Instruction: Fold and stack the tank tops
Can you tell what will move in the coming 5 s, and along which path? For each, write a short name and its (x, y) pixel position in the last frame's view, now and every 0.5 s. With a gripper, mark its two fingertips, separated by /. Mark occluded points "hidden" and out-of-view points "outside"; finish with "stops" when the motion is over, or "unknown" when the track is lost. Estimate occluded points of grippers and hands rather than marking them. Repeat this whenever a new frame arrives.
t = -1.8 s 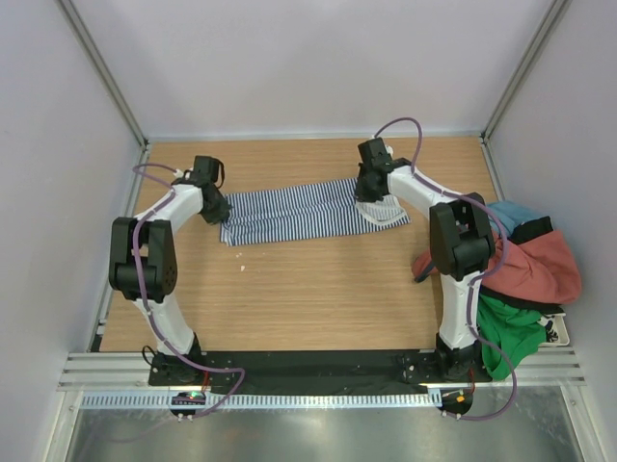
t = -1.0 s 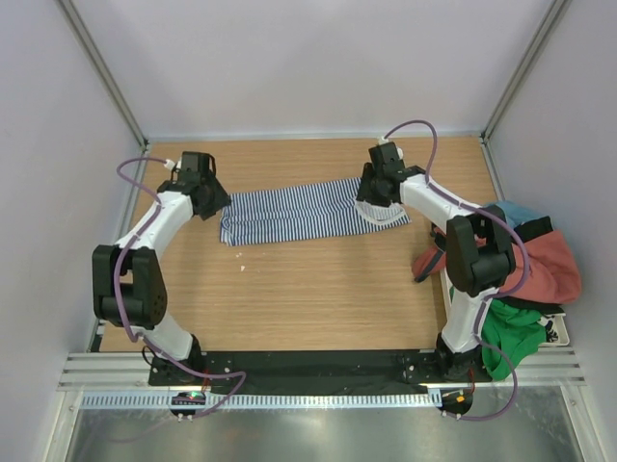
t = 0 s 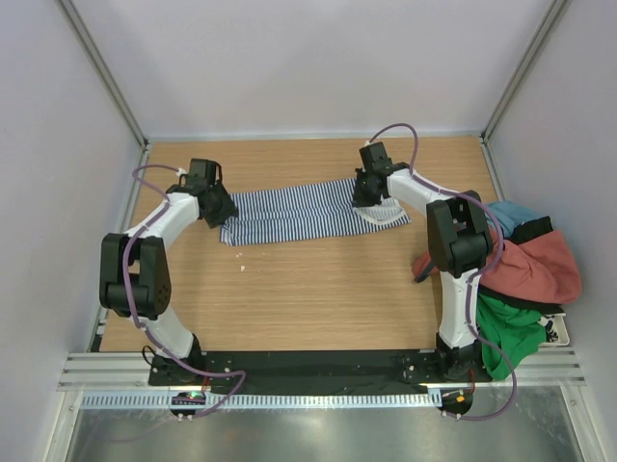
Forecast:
blue and white striped tank top: (312, 212) (312, 212) (312, 212) (312, 212) (312, 212) (312, 213) (312, 217) (311, 221) (311, 224) (311, 226) (313, 219)
robot's left gripper: (226, 222)/(236, 215) (225, 226)/(232, 222) (223, 226)/(232, 220) (224, 222)/(231, 217) (227, 222)/(228, 222) (225, 223)/(225, 223) (227, 247)/(227, 247) (231, 266)/(231, 266) (230, 271)/(230, 271) (231, 268)/(231, 268) (232, 242)/(232, 242)
robot's right gripper: (355, 205)/(355, 205) (354, 208)/(354, 208) (354, 207)/(354, 207) (354, 207)/(354, 207) (355, 207)/(355, 207) (364, 219)/(364, 219) (370, 242)/(370, 242) (370, 249)/(370, 249) (370, 257)/(370, 257) (371, 250)/(371, 250) (365, 217)/(365, 217)

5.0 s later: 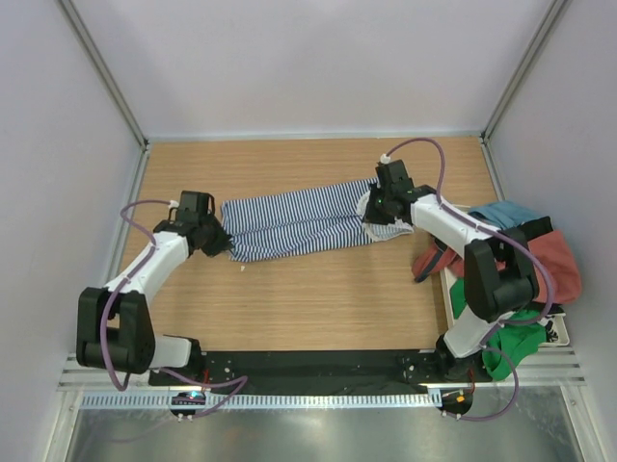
robot's left gripper: (232, 245)/(232, 245) (231, 232)/(231, 232) (227, 224)/(227, 224) (220, 227)/(231, 218) (214, 214)/(226, 205) (220, 206)/(233, 197) (227, 207)/(227, 207) (235, 256)/(235, 256) (252, 294)/(266, 281) (247, 276)/(262, 266) (262, 272)/(267, 269)
robot's right gripper: (365, 220)/(365, 220) (364, 210)/(364, 210) (361, 203)/(361, 203) (357, 201)/(369, 204) (371, 216)/(383, 220) (375, 226)/(389, 232) (378, 222)/(383, 225) (369, 188)/(371, 189) (350, 169)/(364, 177) (352, 204)/(363, 210) (348, 207)/(353, 210)

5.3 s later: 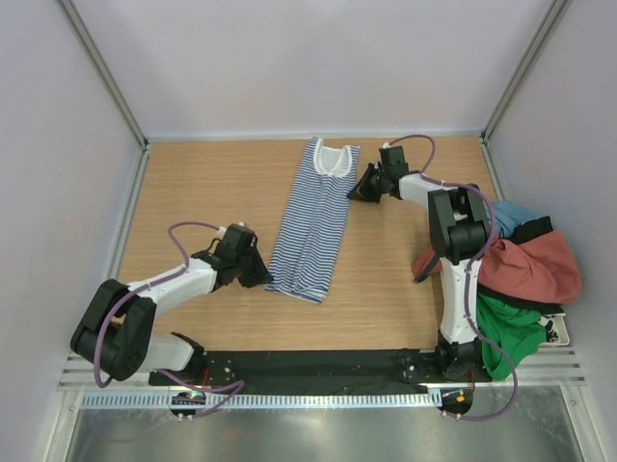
robot's left gripper: (271, 279)/(272, 278) (285, 295)/(287, 294) (277, 281)/(281, 280) (269, 275)/(276, 273) (281, 264)/(290, 261) (309, 260)/(320, 258) (310, 267)/(310, 267) stops
robot's right gripper: (349, 197)/(349, 197) (354, 196)/(365, 202) (343, 250)/(355, 250) (332, 277)/(343, 272) (328, 289)/(338, 284) (330, 291)/(342, 287) (329, 287)/(342, 283) (321, 288)/(331, 285) (327, 299)/(330, 298) (336, 302)/(343, 299) (327, 292)/(338, 287)

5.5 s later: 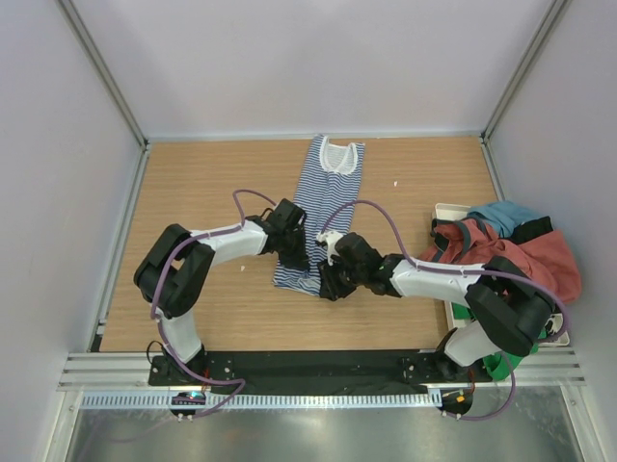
robot's left gripper: (309, 267)/(309, 267) (307, 267)/(307, 267) (307, 267)/(307, 267) (305, 266)/(305, 266) (305, 267)/(305, 267) (304, 267)/(304, 267) (301, 266)/(304, 265) (284, 260)/(292, 258) (271, 271)/(278, 268) (271, 271)/(278, 269) (270, 284)/(282, 280)
robot's right gripper: (321, 294)/(327, 290) (326, 293)/(326, 293) (337, 293)/(337, 293) (335, 302)/(347, 296) (329, 272)/(331, 271) (320, 295)/(322, 294) (321, 301)/(328, 296) (331, 279)/(344, 277) (329, 292)/(340, 294) (330, 299)/(332, 299) (348, 297)/(348, 297)

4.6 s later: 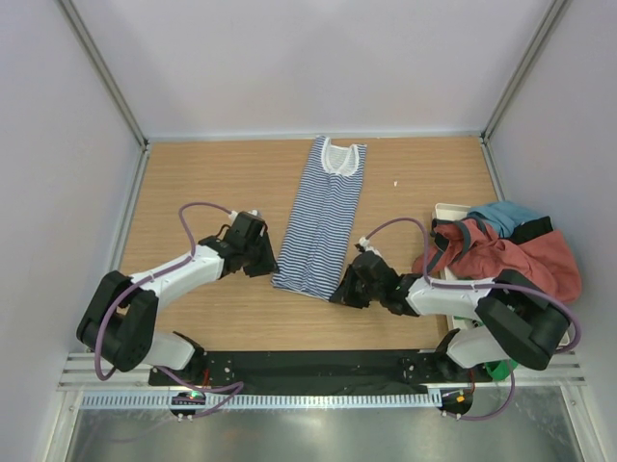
blue and white striped tank top: (322, 218) (326, 217) (327, 217) (327, 220) (326, 217) (325, 205) (325, 195) (325, 193) stops
robot's left gripper: (271, 271)/(278, 269) (272, 287)/(284, 283) (283, 284)/(295, 279) (293, 288)/(293, 288) (294, 289)/(294, 289) (295, 240)/(295, 240) (296, 212)/(296, 212) (300, 199)/(300, 199) (302, 191)/(302, 191) stops
robot's right gripper: (332, 300)/(332, 300) (348, 296)/(349, 296) (351, 295)/(352, 295) (355, 296)/(355, 297) (356, 290)/(356, 290) (353, 242)/(353, 242) (357, 207)/(357, 207) (355, 199)/(355, 199) (359, 189)/(359, 189) stops

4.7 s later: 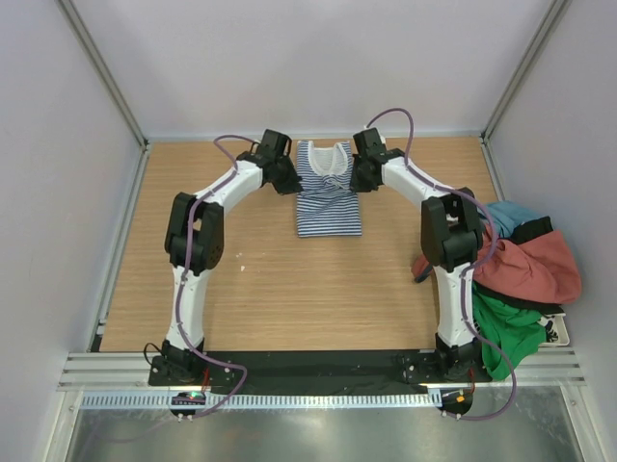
blue and white striped tank top: (328, 190) (328, 190) (328, 190) (328, 190) (327, 193) (324, 223) (322, 232) (319, 235) stops
robot's left gripper: (303, 190)/(303, 190) (297, 196)/(308, 190) (288, 216)/(303, 208) (298, 235)/(312, 229) (303, 238)/(303, 238) (293, 270)/(293, 270) (274, 286)/(285, 283) (299, 270)/(299, 270) (299, 281)/(299, 281) (299, 281)/(299, 281) (296, 285)/(296, 285)
robot's right gripper: (355, 189)/(355, 189) (349, 189)/(366, 192) (355, 207)/(372, 211) (351, 227)/(365, 230) (356, 234)/(356, 234) (355, 271)/(357, 272) (355, 270)/(360, 270) (322, 256)/(322, 256) (303, 255)/(303, 255) (305, 227)/(305, 227) (306, 209)/(311, 209)

